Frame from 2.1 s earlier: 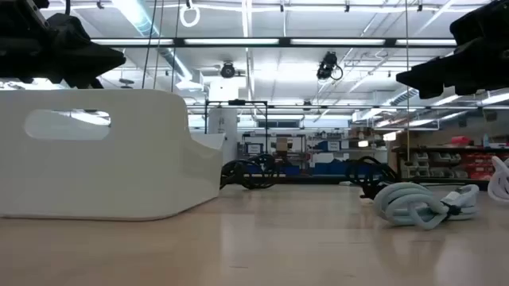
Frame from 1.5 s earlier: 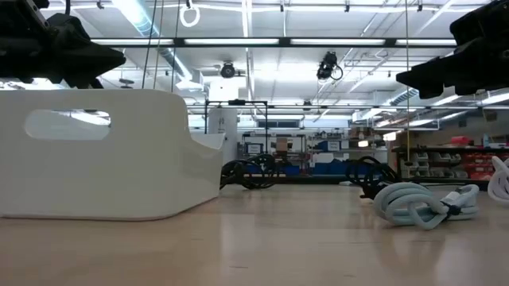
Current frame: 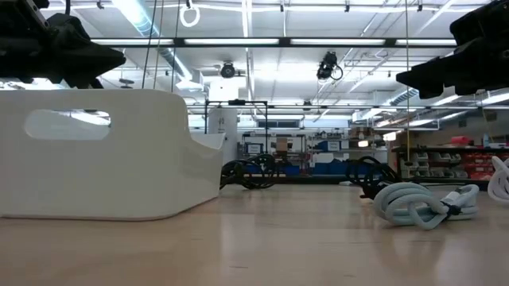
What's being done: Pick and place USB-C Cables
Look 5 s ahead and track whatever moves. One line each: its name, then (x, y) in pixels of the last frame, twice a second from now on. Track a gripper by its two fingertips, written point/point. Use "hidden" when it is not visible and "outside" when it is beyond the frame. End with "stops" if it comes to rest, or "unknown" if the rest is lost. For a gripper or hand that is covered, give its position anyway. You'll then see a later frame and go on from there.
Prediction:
black cable with red tie: (377, 179) (377, 179) (377, 179) (377, 179) (377, 179) (377, 179) (377, 179) (377, 179) (377, 179) (378, 180) (340, 142)
right gripper: (396, 79)/(397, 75) (396, 79)/(397, 75) (396, 79)/(397, 75) (396, 72)/(396, 64) (395, 61)/(395, 46) (379, 80)/(375, 67) (373, 112)/(370, 103) (377, 142)/(370, 138) (402, 164)/(375, 164) (410, 191)/(384, 187) (354, 158)/(346, 154)

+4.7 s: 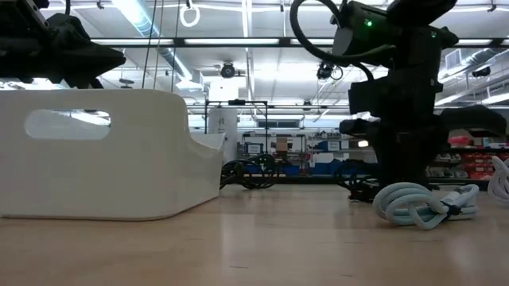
black cable with red tie: (380, 181) (313, 115) (231, 85) (150, 54) (137, 109) hidden hidden hidden hidden hidden hidden
right gripper: (402, 195)/(393, 193) (322, 133)/(315, 128) (234, 96)/(227, 89) (146, 58)/(140, 49) (148, 116)/(142, 106) (181, 132)/(165, 120) (190, 117)/(170, 99) (215, 104)/(200, 96) (228, 148)/(211, 140) (231, 170)/(220, 164) (234, 179)/(228, 176)

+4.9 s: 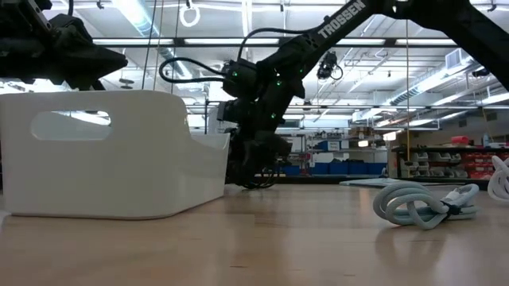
black coiled cable: (247, 172) (248, 160) (249, 148) (247, 111) (268, 45) (285, 2) hidden hidden (255, 17) (196, 56) (150, 88)
right gripper: (234, 181)/(227, 178) (237, 170)/(231, 166) (240, 158)/(234, 154) (244, 121)/(238, 117) (266, 54)/(260, 51) (282, 10)/(275, 7) outside outside outside outside (160, 98)/(153, 87)

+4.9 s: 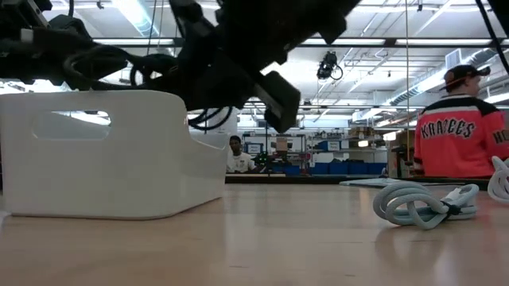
black coiled cable: (150, 87) (150, 91) (151, 94) (158, 116) (160, 129) (160, 140) (161, 151) stops
pale blue cable with black tie: (425, 205) (425, 205) (425, 205) (425, 205) (425, 205) (425, 205) (425, 205) (425, 205) (425, 205) (425, 205) (379, 187)
right gripper: (159, 97)/(153, 87) (162, 100)/(155, 89) (165, 103)/(157, 92) (165, 123)/(147, 96) (170, 123)/(154, 99) (176, 119)/(165, 102) (182, 114)/(176, 105) (309, 150)/(277, 142) (437, 185)/(379, 178) (471, 222)/(417, 211) (409, 206)/(398, 199)

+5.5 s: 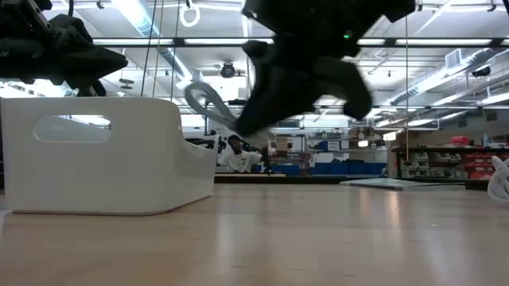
white coiled cable: (503, 181) (503, 181) (503, 181) (503, 181) (503, 181) (503, 181) (503, 181) (502, 180) (501, 180) (473, 170) (335, 116)
right gripper: (243, 136)/(237, 127) (219, 136)/(210, 123) (195, 135)/(184, 118) (171, 135)/(157, 114) (273, 94)/(261, 85) (437, 96)/(415, 103) outside outside outside outside (345, 99)/(321, 104)

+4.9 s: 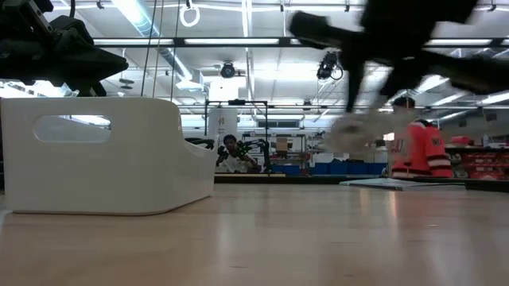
white coiled cable: (368, 130) (204, 62) (137, 57) (108, 107) (90, 137) stops
right gripper: (379, 103)/(349, 113) (208, 81)/(207, 67) (146, 79)/(145, 67) (150, 108)/(141, 88) (158, 112)/(146, 88) (193, 83)/(187, 60) (281, 66)/(274, 55) (331, 21)/(327, 16) (359, 15)/(361, 4) (375, 39)/(383, 23) (376, 37)/(383, 24)

